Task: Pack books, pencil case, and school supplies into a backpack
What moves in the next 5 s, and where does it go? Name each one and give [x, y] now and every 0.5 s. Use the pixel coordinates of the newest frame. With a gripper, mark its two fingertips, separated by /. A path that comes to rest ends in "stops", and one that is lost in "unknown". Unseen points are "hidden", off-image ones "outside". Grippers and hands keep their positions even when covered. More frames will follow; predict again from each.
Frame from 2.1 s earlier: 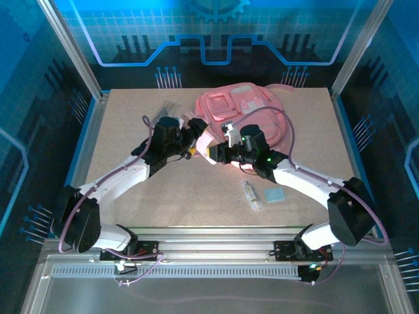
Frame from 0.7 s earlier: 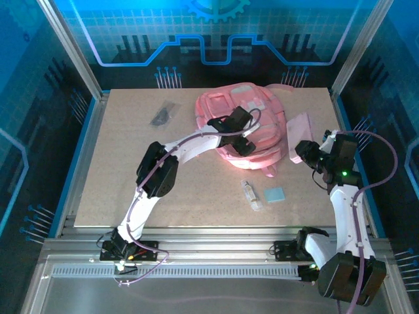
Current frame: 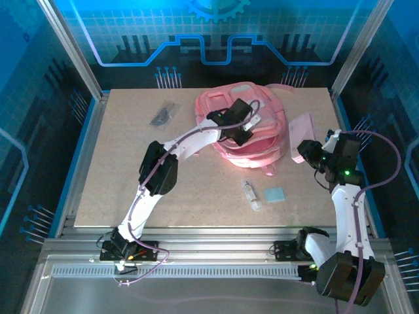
pale pink book: [303, 137] [277, 129] [250, 120] [245, 119] [245, 119] hidden hidden hidden hidden hidden hidden
robot's left gripper: [244, 132]/[244, 132] [242, 107]/[242, 107] [245, 108]/[245, 108] [245, 108]/[245, 108] [246, 108]/[246, 108] [230, 111]/[248, 119] [174, 90]/[195, 94] [155, 112]/[175, 114] [155, 115]/[167, 116] [161, 117]/[161, 117] [164, 120]/[164, 120]
robot's right gripper: [304, 143]/[308, 148] [285, 135]/[288, 139] [251, 123]/[254, 128] [244, 111]/[247, 118] [265, 116]/[277, 131] [284, 123]/[304, 135] [281, 135]/[301, 147] [284, 130]/[303, 142] [282, 128]/[302, 140] [279, 125]/[298, 138] [262, 125]/[280, 135]

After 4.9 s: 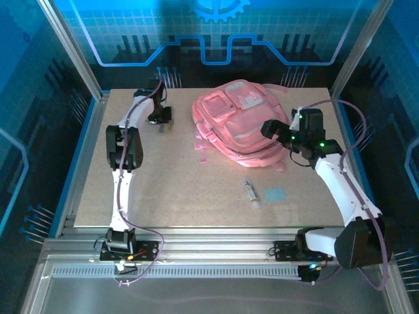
clear ruler set pouch: [166, 118] [185, 107] [208, 113] [226, 113] [261, 119] [297, 126] [297, 130] [288, 135] [279, 139] [252, 136] [241, 135]
robot's left gripper: [163, 120]/[163, 120] [183, 110]/[183, 110] [209, 115]/[209, 115] [212, 115]/[212, 115] [215, 122]/[228, 110] [240, 130]/[258, 138] [240, 129]/[251, 141] [245, 131]/[245, 131] [239, 115]/[239, 115] stops
robot's right gripper: [267, 125]/[286, 136] [225, 128]/[243, 129] [211, 128]/[226, 123] [218, 120]/[220, 120] [247, 122]/[247, 122] [302, 134]/[303, 135] [306, 145]/[307, 146] [306, 145]/[306, 146] [292, 146]/[292, 146] [251, 132]/[251, 133] [233, 122]/[237, 129]

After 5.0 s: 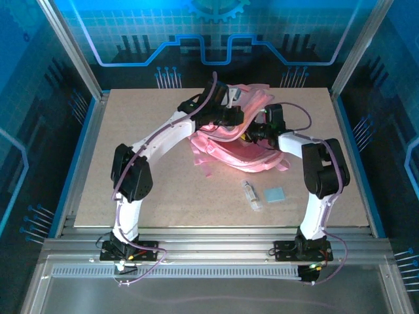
robot's left gripper: [242, 116]/[242, 116] [241, 114]/[241, 115] [206, 121]/[224, 118] [190, 131]/[200, 125] [194, 134]/[194, 134] [199, 141]/[199, 141] [201, 137]/[201, 137] [200, 138]/[200, 138] [199, 137]/[199, 137] [195, 127]/[195, 127] [187, 126]/[195, 116]
robot's right gripper: [233, 122]/[237, 129] [263, 129]/[275, 139] [273, 144]/[287, 157] [265, 143]/[279, 156] [263, 124]/[277, 136] [262, 124]/[281, 131] [228, 155]/[237, 157] [217, 153]/[222, 156] [223, 154]/[223, 154] [246, 157]/[247, 157] [238, 154]/[238, 154]

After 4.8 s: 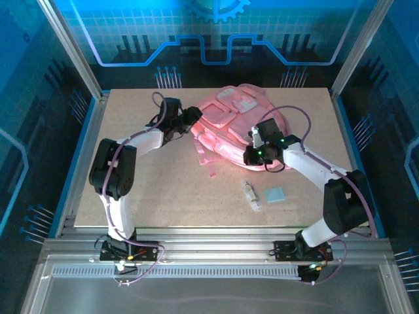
pink backpack: [240, 128] [232, 126] [231, 129] [230, 133] [225, 129] [219, 126] [220, 126] [218, 126] [213, 125] [209, 126] [211, 128]
robot's left gripper: [193, 119]/[199, 112] [202, 136]/[210, 125] [213, 133]/[213, 133] [208, 136]/[209, 135] [184, 120]/[194, 110] [171, 150]/[180, 134] [192, 141]/[192, 141] [190, 140]/[190, 140] [186, 140]/[186, 140] [175, 143]/[175, 143] [180, 148]/[180, 148]
robot's right gripper: [247, 157]/[248, 157] [220, 149]/[220, 149] [227, 156]/[227, 156] [262, 151]/[263, 151] [234, 153]/[234, 153] [200, 147]/[200, 147] [205, 155]/[205, 155] [242, 151]/[242, 151] [251, 134]/[251, 134] [245, 132]/[260, 132] [220, 131]/[235, 131]

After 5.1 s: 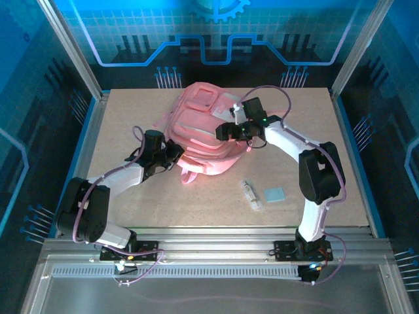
pink backpack: [211, 128] [213, 129] [213, 129] [213, 129] [212, 128] [212, 128] [212, 134] [214, 138] [211, 136] stops
robot's left gripper: [182, 148]/[182, 148] [186, 150]/[186, 150] [183, 139]/[191, 136] [212, 148]/[224, 149] [216, 150]/[216, 150] [193, 147]/[193, 147] [200, 148]/[200, 148] [228, 151]/[228, 151] [228, 154]/[228, 154] [207, 158]/[207, 158] [184, 140]/[185, 140]
robot's right gripper: [218, 132]/[233, 133] [203, 153]/[217, 152] [229, 131]/[241, 133] [226, 130]/[230, 132] [226, 130]/[227, 131] [227, 130]/[227, 131] [228, 118]/[237, 122] [244, 127]/[256, 134] [239, 141]/[242, 145] [239, 141]/[240, 141] [235, 133]/[236, 133]

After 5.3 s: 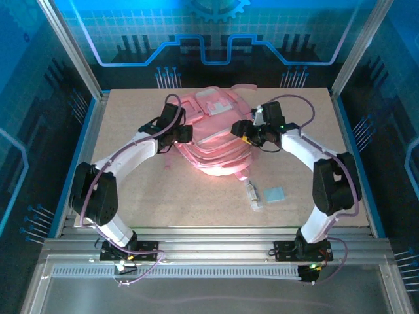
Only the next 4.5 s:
clear glue bottle: [253, 195] [253, 195] [253, 195] [253, 195] [253, 195] [256, 181] [245, 161] [234, 141] [227, 129] [228, 130]
robot's left gripper: [168, 127]/[185, 129] [203, 126]/[219, 135] [211, 135]/[223, 145] [219, 139]/[219, 139] [218, 137]/[218, 137] [216, 121]/[216, 121] [218, 120]/[218, 120] [219, 123]/[219, 123] [218, 122]/[218, 122] [218, 119]/[218, 119]
robot's right gripper: [233, 129]/[244, 135] [253, 142]/[272, 149] [257, 172]/[276, 177] [245, 189]/[265, 189] [250, 191]/[259, 190] [254, 174]/[263, 175] [244, 139]/[251, 141] [229, 117]/[237, 126] [222, 115]/[233, 130] [221, 106]/[231, 123]

